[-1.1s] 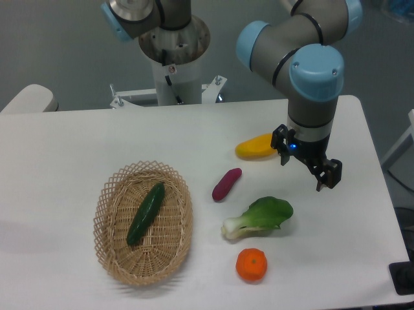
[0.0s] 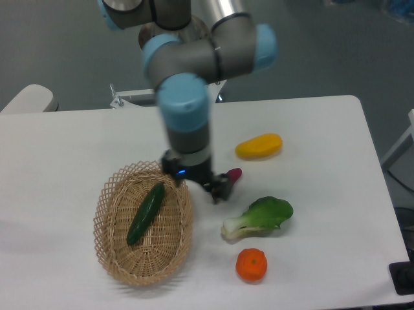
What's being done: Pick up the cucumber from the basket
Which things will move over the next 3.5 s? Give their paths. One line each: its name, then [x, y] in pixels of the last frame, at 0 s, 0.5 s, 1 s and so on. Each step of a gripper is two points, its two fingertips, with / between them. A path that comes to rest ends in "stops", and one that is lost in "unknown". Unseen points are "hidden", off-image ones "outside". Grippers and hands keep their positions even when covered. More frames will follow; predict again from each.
dark green cucumber: [146, 213] [146, 213] [146, 213] [146, 214] [146, 216] [170, 222] [215, 218] [275, 195]
gripper: [215, 200]/[180, 184] [168, 211]/[133, 202] [162, 218]/[130, 208] [158, 221]/[131, 212] [151, 220]/[140, 216] [153, 231]/[143, 227] [218, 226]/[208, 221] [286, 199]/[275, 192]

